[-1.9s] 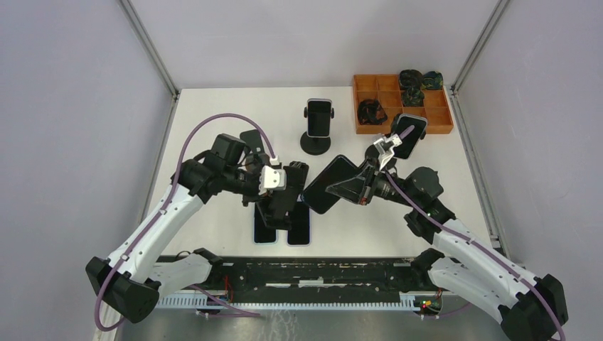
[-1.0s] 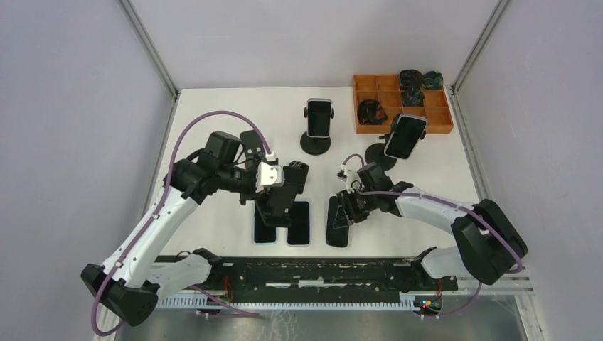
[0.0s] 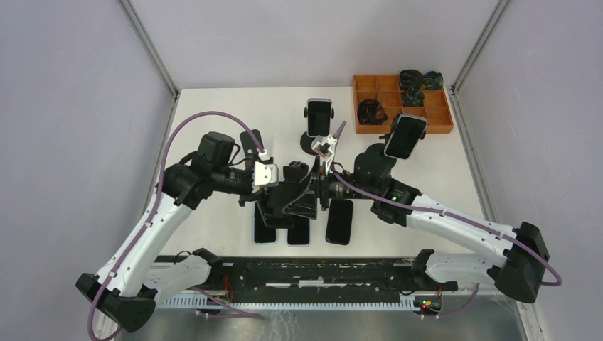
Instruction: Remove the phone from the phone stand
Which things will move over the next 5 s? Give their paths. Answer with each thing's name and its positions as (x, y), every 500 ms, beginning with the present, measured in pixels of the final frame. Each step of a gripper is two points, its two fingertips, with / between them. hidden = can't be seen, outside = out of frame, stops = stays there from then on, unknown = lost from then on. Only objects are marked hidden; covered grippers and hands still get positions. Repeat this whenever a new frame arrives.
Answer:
black folding phone stand: (283, 205) (294, 198) (313, 186) (328, 184) (329, 178) stops
black round-base clamp stand: (317, 132) (317, 132) (317, 132) (317, 132) (317, 132) (317, 132) (317, 132) (317, 132) (315, 132) (311, 130) (301, 130)
robot's left gripper: (278, 194)/(278, 195) (282, 192)/(282, 192) (285, 154)/(284, 185) (274, 140)/(282, 170) (268, 135)/(281, 164) (267, 134)/(281, 162) (266, 143)/(279, 170) (266, 150)/(277, 178) (269, 155)/(278, 183) (256, 135)/(269, 158) (268, 116)/(278, 140)
robot's right gripper: (283, 208)/(288, 193) (284, 207)/(284, 207) (316, 184)/(317, 184) (326, 183)/(326, 183) (326, 177)/(328, 176) (326, 165)/(341, 149) (315, 101)/(336, 84) (312, 109)/(326, 95) (313, 110)/(318, 105) (316, 105)/(321, 103) (320, 95)/(322, 93)

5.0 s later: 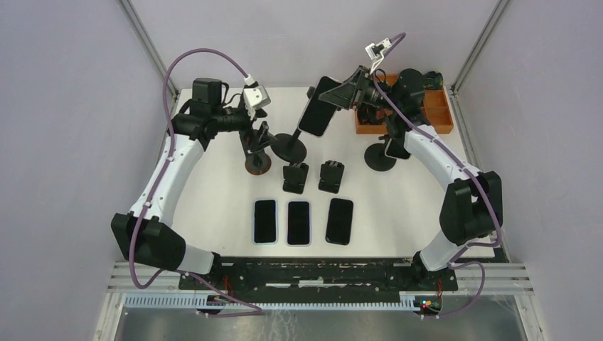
phone in pale pink case: (319, 106) (301, 126) (292, 131) (288, 139) (287, 148) (286, 155) (286, 158) (286, 159) (287, 160) (290, 159) (295, 151)
black round-base clamp stand: (301, 130) (295, 160) (281, 166) (281, 165) (277, 170) (275, 176) (273, 177) (272, 178) (271, 178) (270, 179) (264, 186)
robot's left gripper: (268, 116)/(278, 140) (281, 129)/(285, 154) (285, 146)/(287, 169) (287, 151)/(288, 159) (285, 159)/(285, 162) (282, 168)/(282, 172) (279, 171)/(279, 175) (279, 170)/(279, 174) (280, 169)/(280, 173) (278, 174)/(278, 178) (275, 185)/(274, 189)
robot's right gripper: (320, 95)/(321, 93) (295, 115)/(294, 112) (285, 119)/(284, 115) (282, 128)/(283, 123) (282, 133)/(283, 127) (283, 144)/(282, 137) (286, 143)/(285, 132) (287, 140)/(286, 133) (288, 138)/(287, 137) (292, 136)/(291, 135) (299, 127)/(298, 125)

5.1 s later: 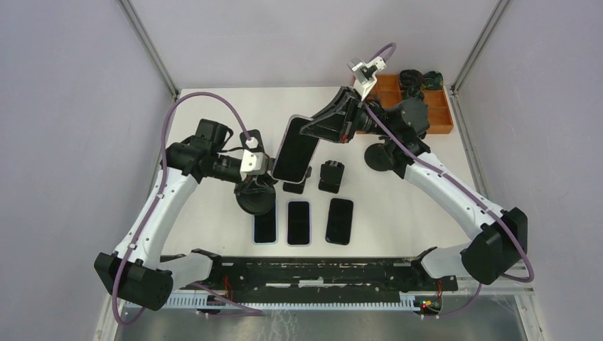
black phone: (339, 221) (339, 221) (339, 221) (339, 221) (339, 221) (339, 221) (335, 222) (322, 225) stops
phone in pale pink case: (296, 149) (325, 101) (340, 151) (356, 202) (362, 218) (365, 219) (362, 219) (347, 221) stops
black round-base clamp stand: (263, 187) (256, 196) (257, 187) (258, 179) (258, 175) (258, 175) (259, 174) (260, 173) (260, 176) (259, 182) (257, 188)
robot's left gripper: (275, 186)/(274, 190) (268, 196)/(267, 200) (269, 184)/(269, 188) (272, 175)/(272, 179) (272, 174)/(272, 178) (272, 174)/(272, 178) (272, 173)/(273, 177) (273, 171)/(273, 175) (274, 175)/(274, 179) (271, 181)/(271, 185) (268, 188)/(268, 192)
robot's right gripper: (302, 125)/(301, 123) (338, 83)/(338, 81) (348, 111)/(349, 109) (355, 191)/(357, 190) (359, 200)/(364, 199) (362, 202)/(384, 198) (353, 217)/(372, 214) (332, 215)/(353, 208) (301, 162)/(310, 143) (285, 171)/(289, 156) (280, 172)/(282, 163)

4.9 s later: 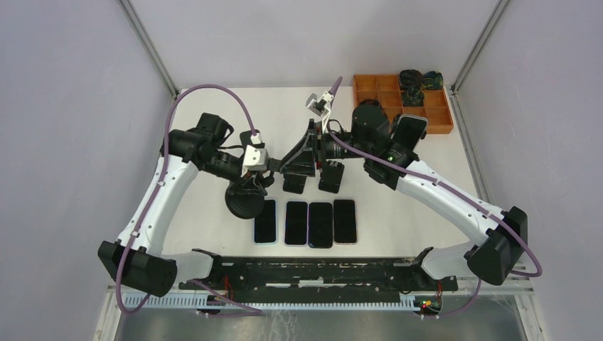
black round-base clamp stand: (256, 188) (261, 185) (275, 155) (288, 119) (294, 133) (289, 130) stops
robot's left gripper: (268, 189)/(268, 192) (269, 184)/(268, 189) (267, 153)/(270, 183) (252, 134)/(265, 159) (248, 140)/(263, 164) stops
robot's right gripper: (280, 170)/(282, 162) (282, 170)/(283, 167) (286, 139)/(288, 135) (291, 99)/(295, 96) (288, 117)/(292, 114) (285, 112)/(290, 109) (280, 105)/(300, 96) (365, 78)/(396, 66) (403, 119)/(433, 120) (400, 119)/(425, 121) (395, 116)/(408, 116)

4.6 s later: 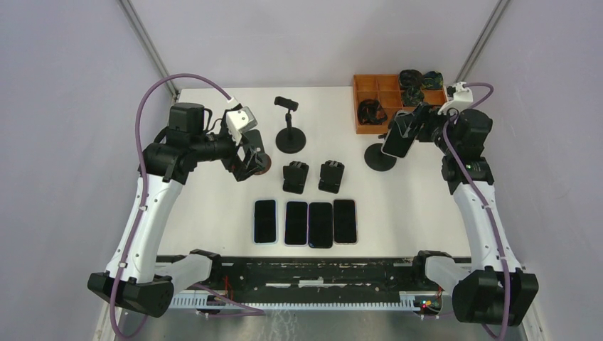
phone in clear grey case: (400, 135) (396, 133) (392, 132) (386, 121) (359, 109) (314, 127) (287, 153) (276, 167) (280, 180) (279, 184) (279, 185)
black round-base clamp stand: (387, 147) (388, 147) (388, 147) (379, 140) (343, 137) (297, 159) (278, 181) (268, 194) (260, 198) (259, 199) (260, 203)
robot's left gripper: (250, 142)/(265, 166) (251, 145)/(265, 168) (252, 145)/(266, 168) (256, 146)/(268, 169) (266, 143)/(275, 167) (275, 133)/(282, 159) (280, 143)/(283, 170) (280, 168)/(280, 176) (276, 178)/(275, 187) (275, 179)/(274, 188) (273, 187)/(272, 196)
robot's right gripper: (398, 117)/(421, 118) (393, 118)/(407, 118) (398, 122)/(401, 121) (397, 112)/(399, 112) (377, 80)/(378, 80) (325, 103)/(325, 102) (285, 128)/(285, 128) (273, 136)/(273, 135) (280, 152)/(278, 144) (284, 168)/(281, 161) (278, 166)/(278, 165)

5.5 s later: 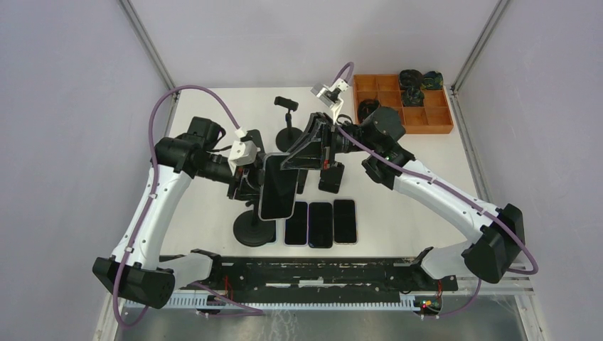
phone in clear grey case: (279, 187) (300, 136) (339, 176) (366, 208) (369, 219) stops
black round-base clamp stand: (262, 207) (266, 210) (263, 206) (261, 203) (262, 202) (263, 201) (265, 202) (266, 205) (266, 206) (278, 188) (300, 160)
robot's left gripper: (273, 189)/(272, 198) (266, 198)/(265, 208) (264, 195)/(263, 204) (264, 192)/(263, 202) (264, 191)/(263, 201) (266, 189)/(264, 199) (267, 189)/(265, 199) (268, 194)/(266, 204) (270, 198)/(267, 207) (270, 177)/(267, 208) (253, 148)/(265, 177)
robot's right gripper: (282, 160)/(281, 158) (311, 113)/(310, 111) (343, 116)/(345, 115) (368, 197)/(370, 197) (363, 198)/(366, 198) (362, 200)/(382, 199) (332, 158)/(352, 148) (283, 190)/(281, 160) (273, 192)/(269, 174) (275, 184)/(275, 178) (317, 115)/(321, 112)

